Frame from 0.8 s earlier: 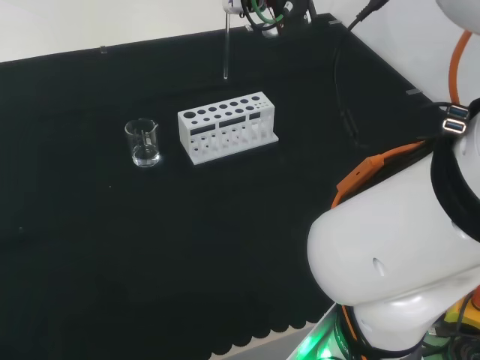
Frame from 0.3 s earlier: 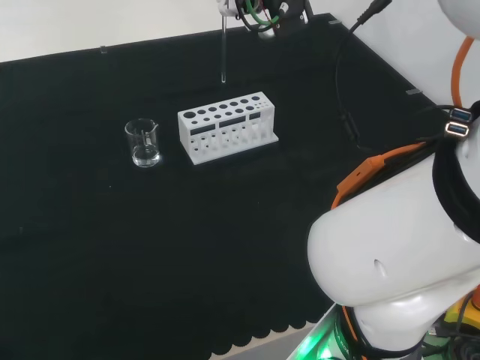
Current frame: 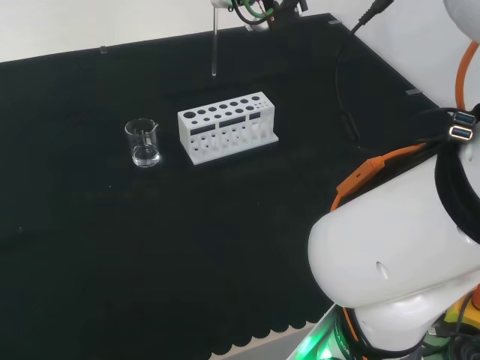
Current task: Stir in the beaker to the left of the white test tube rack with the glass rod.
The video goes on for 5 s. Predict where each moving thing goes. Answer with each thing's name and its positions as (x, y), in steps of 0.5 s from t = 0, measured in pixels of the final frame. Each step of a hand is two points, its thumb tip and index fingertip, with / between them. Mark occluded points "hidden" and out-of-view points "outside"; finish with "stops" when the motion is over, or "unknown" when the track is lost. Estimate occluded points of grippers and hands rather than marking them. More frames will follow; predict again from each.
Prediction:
glass rod: (215, 31) (187, 40) (162, 37) (147, 42) (138, 49) (137, 58) (140, 70) (142, 79) (143, 87) (144, 105) (143, 118)
five-fingered robot hand: (215, 3)/(212, 0) (186, 8)/(183, 0) (160, 5)/(157, 0) (145, 10)/(141, 2) (135, 18)/(131, 7) (134, 29)/(130, 18) (137, 41)/(133, 31) (139, 50)/(135, 41) (141, 58)/(136, 49) (142, 79)/(137, 69) (140, 93)/(135, 84)

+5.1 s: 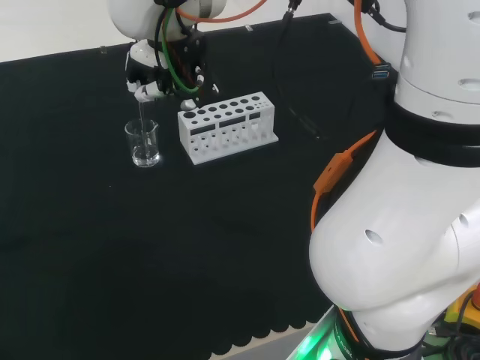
glass rod: (143, 121) (139, 110) (153, 103) (142, 106) (143, 107) (145, 107) (142, 106) (140, 104) (144, 109) (134, 113) (137, 110)
five-fingered robot hand: (139, 95)/(134, 87) (138, 84)/(133, 76) (155, 76)/(150, 67) (142, 80)/(137, 71) (142, 81)/(137, 72) (143, 81)/(138, 72) (140, 80)/(135, 71) (138, 78)/(133, 69) (142, 83)/(137, 74) (130, 88)/(125, 79) (135, 84)/(129, 75)

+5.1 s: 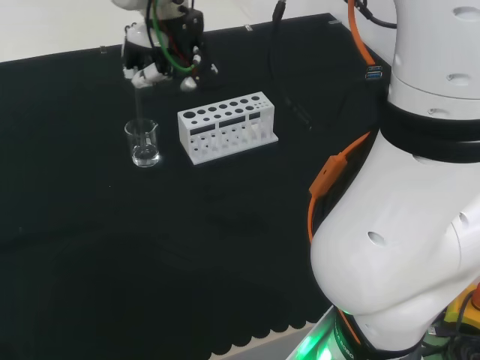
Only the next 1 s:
glass rod: (139, 109) (153, 103) (138, 109)
five-fingered robot hand: (137, 83)/(131, 74) (154, 77)/(149, 68) (137, 83)/(132, 74)

